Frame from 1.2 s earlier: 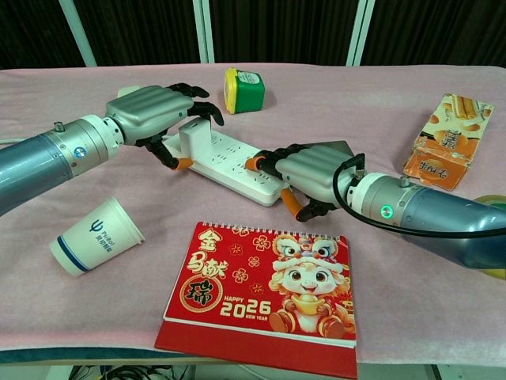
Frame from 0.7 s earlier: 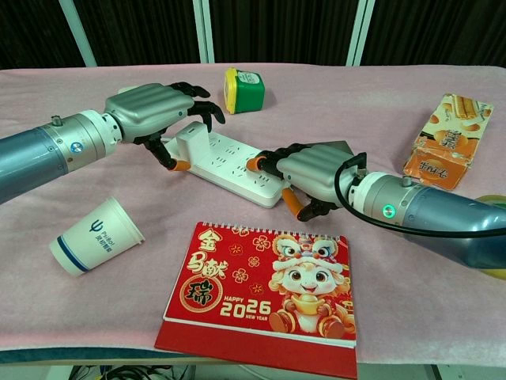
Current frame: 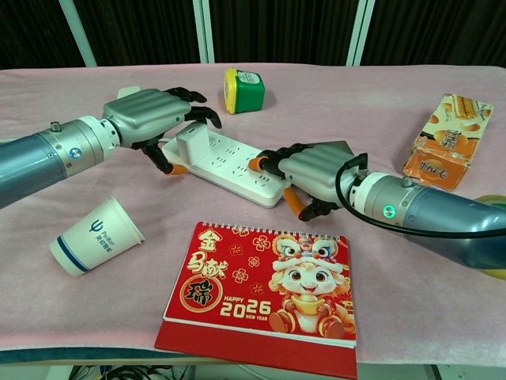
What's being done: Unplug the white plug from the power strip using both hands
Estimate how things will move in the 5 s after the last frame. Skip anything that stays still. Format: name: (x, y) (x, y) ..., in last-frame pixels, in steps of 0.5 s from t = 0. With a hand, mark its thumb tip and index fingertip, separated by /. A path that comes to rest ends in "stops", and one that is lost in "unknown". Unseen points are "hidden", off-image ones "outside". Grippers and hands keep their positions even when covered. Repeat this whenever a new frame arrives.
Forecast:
white plug: (193, 142) (194, 141) (195, 141) (195, 143) (194, 144) (193, 145) (193, 143) (194, 141) (194, 140) (194, 133) (194, 126)
left robot hand: (187, 170)/(205, 131) (192, 167)/(209, 133) (196, 167)/(213, 139) (196, 169)/(214, 146) (195, 170)/(212, 148) (194, 169)/(212, 148) (194, 168)/(212, 147) (193, 166)/(212, 146) (192, 164)/(211, 146) (193, 158)/(212, 139) (196, 150)/(213, 128)

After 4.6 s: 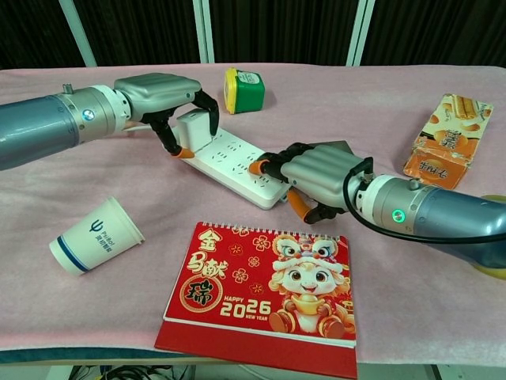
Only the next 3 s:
white plug: (195, 131) (194, 125) (196, 103) (151, 86) (82, 115) (50, 159) (43, 188)
left robot hand: (195, 155)/(213, 135) (196, 149)/(213, 126) (202, 129)/(214, 104) (162, 113)/(170, 85) (97, 141)/(103, 112) (61, 170)/(75, 128) (47, 182)/(70, 121)
right robot hand: (290, 190)/(249, 169) (292, 191)/(250, 169) (292, 192)/(251, 171) (319, 155)/(281, 133) (407, 120)/(371, 90) outside outside

